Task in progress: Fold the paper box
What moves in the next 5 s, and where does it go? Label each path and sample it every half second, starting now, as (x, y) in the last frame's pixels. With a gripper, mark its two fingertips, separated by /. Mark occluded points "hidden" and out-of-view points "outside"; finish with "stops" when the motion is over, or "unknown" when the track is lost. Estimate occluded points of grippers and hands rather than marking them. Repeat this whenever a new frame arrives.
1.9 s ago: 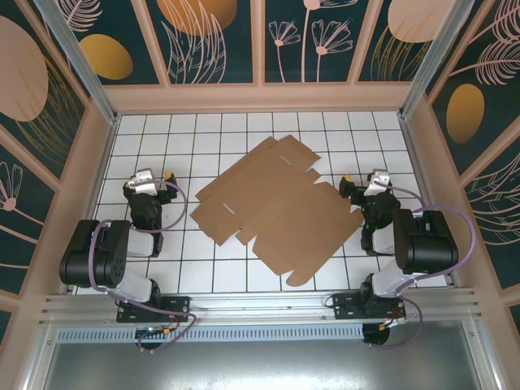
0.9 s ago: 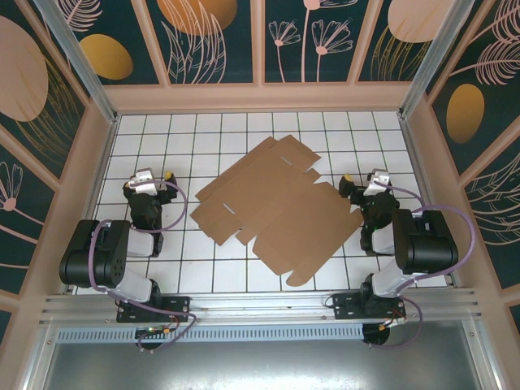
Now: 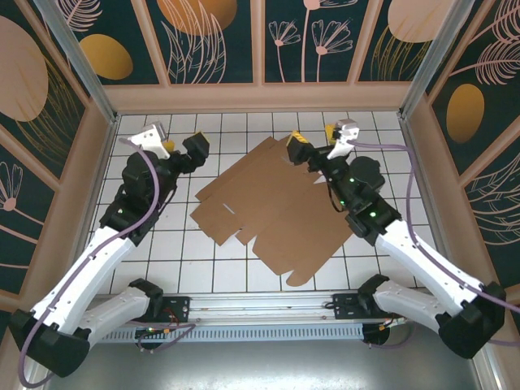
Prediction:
brown cardboard box: (278, 208) (278, 208) (278, 208) (278, 207) (278, 206) (277, 203) (279, 197) (290, 184) (333, 127) (323, 114) (322, 160)
robot's left gripper: (174, 142)/(200, 133) (211, 197)/(219, 193) (225, 208)/(225, 207) (224, 214)/(224, 214) (225, 212)/(225, 212) (225, 210)/(225, 210) (224, 209)/(224, 209) (211, 191)/(224, 183) (189, 180)/(204, 172) (169, 175)/(185, 166) (170, 159)/(190, 151)
robot's right gripper: (295, 132)/(326, 127) (270, 185)/(295, 183) (274, 188)/(296, 188) (318, 148)/(331, 160) (309, 150)/(317, 163) (308, 149)/(312, 158) (310, 152)/(310, 152) (325, 133)/(325, 133) (361, 60)/(362, 60) (273, 134)/(274, 134) (239, 200)/(258, 184)

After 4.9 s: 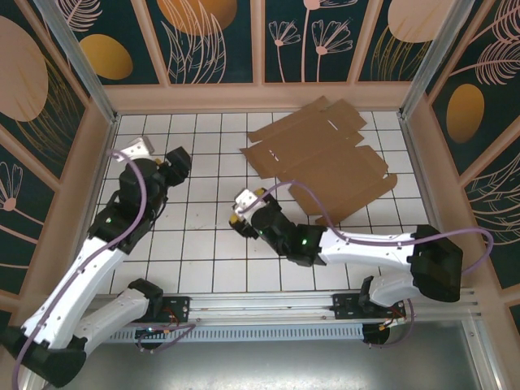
brown cardboard box: (324, 158) (309, 169) (293, 180) (280, 188) (278, 188) (276, 185) (259, 197) (253, 205) (253, 204) (257, 198) (256, 198)
robot's left gripper: (160, 160)/(180, 150) (202, 178)/(218, 172) (203, 178)/(219, 172) (218, 172)/(228, 167) (264, 205)/(264, 205) (250, 206)/(250, 206) (241, 183)/(241, 183) (231, 172)/(231, 172) (231, 194)/(231, 194) (236, 188)/(236, 188) (236, 188)/(237, 188)
robot's right gripper: (237, 213)/(256, 194) (324, 155)/(324, 155) (305, 181)/(305, 181) (262, 202)/(263, 202) (310, 176)/(310, 176) (305, 194)/(305, 194) (263, 220)/(264, 220) (253, 179)/(270, 180) (296, 172)/(317, 174) (297, 179)/(312, 180) (308, 180)/(311, 181)

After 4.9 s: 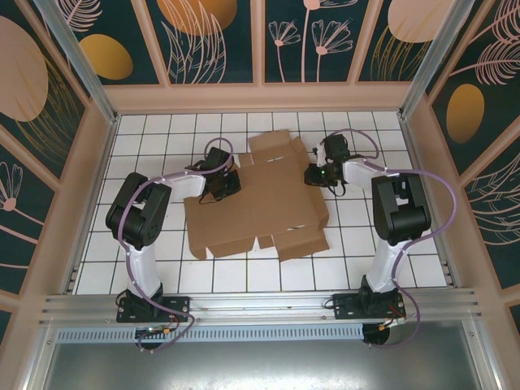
brown cardboard box: (257, 198) (253, 198) (254, 197) (263, 192) (261, 191) (255, 191) (245, 191) (235, 192) (239, 186) (242, 182) (238, 181)
robot's left gripper: (236, 188)/(236, 188) (234, 187)/(235, 187) (233, 186)/(233, 186) (238, 188)/(239, 188) (256, 187)/(257, 187) (257, 186)/(257, 186) (257, 187)/(257, 186) (254, 187)/(254, 187) (250, 187)/(250, 187) (248, 187)/(248, 187) (235, 181)/(236, 181)
robot's right gripper: (307, 179)/(311, 180) (301, 183)/(303, 182) (300, 182)/(306, 179) (312, 174)/(313, 174) (312, 174)/(313, 174) (290, 157)/(291, 157) (246, 163)/(258, 161) (236, 167)/(254, 167) (259, 161)/(273, 159) (271, 159)/(283, 155) (263, 157)/(273, 150)

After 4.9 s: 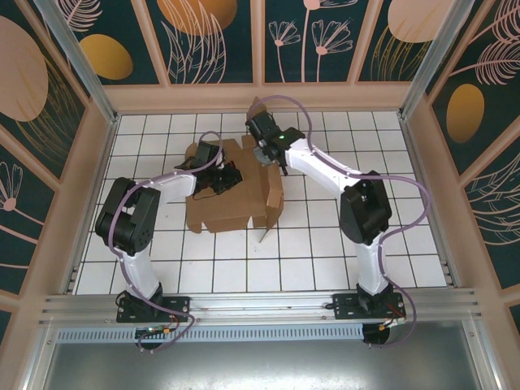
brown cardboard box: (240, 180) (227, 186) (234, 189) (238, 193) (239, 193) (239, 189) (233, 193) (234, 193) (235, 192) (236, 193) (239, 188)
robot's left gripper: (240, 179)/(240, 179) (232, 188)/(232, 188) (233, 189)/(233, 188) (236, 171)/(236, 171) (236, 163)/(236, 163) (235, 165)/(240, 161) (247, 153)/(260, 144) (252, 147)/(263, 137) (259, 145)/(265, 140) (263, 143)/(263, 143) (255, 142)/(256, 142)
robot's right gripper: (266, 154)/(276, 147) (238, 166)/(254, 152) (243, 166)/(264, 157) (262, 159)/(279, 157) (291, 177)/(307, 178) (293, 182)/(294, 182) (284, 175)/(284, 174) (280, 170)/(280, 170) (279, 166)/(280, 166) (270, 169)/(285, 158) (257, 154)/(272, 146)

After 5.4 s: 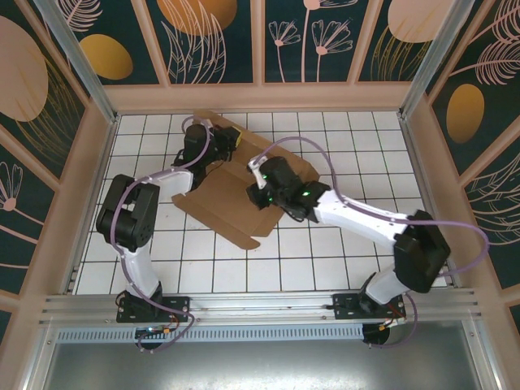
brown cardboard box: (240, 180) (236, 182) (236, 182) (239, 182) (238, 181) (237, 181) (237, 181) (236, 180) (236, 180) (234, 177) (231, 173)
robot's left gripper: (240, 132)/(240, 132) (225, 136)/(225, 136) (221, 145)/(221, 145) (223, 144)/(223, 144) (222, 142)/(222, 142) (222, 141)/(222, 141) (222, 141)/(222, 141) (222, 141)/(222, 141) (221, 141)/(221, 141) (217, 141)/(217, 141) (212, 138)/(213, 138)
robot's right gripper: (250, 189)/(254, 187) (236, 218)/(236, 218) (245, 212)/(245, 212) (258, 208)/(258, 208) (264, 184)/(271, 181) (279, 141)/(294, 146) (274, 147)/(287, 157) (268, 140)/(274, 147) (280, 141)/(289, 149) (283, 172)/(284, 173) (281, 150)/(289, 153)

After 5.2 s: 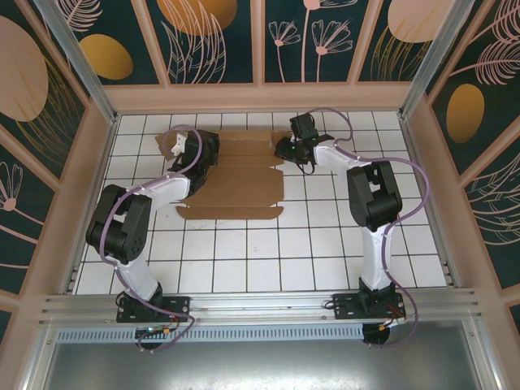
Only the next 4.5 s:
robot's right gripper: (279, 152)/(288, 155) (282, 151)/(293, 155) (288, 165)/(288, 165) (279, 157)/(279, 158) (278, 150)/(285, 157) (272, 147)/(279, 155) (262, 150)/(268, 158) (259, 149)/(265, 157) (284, 144)/(292, 149) (284, 136)/(298, 131)

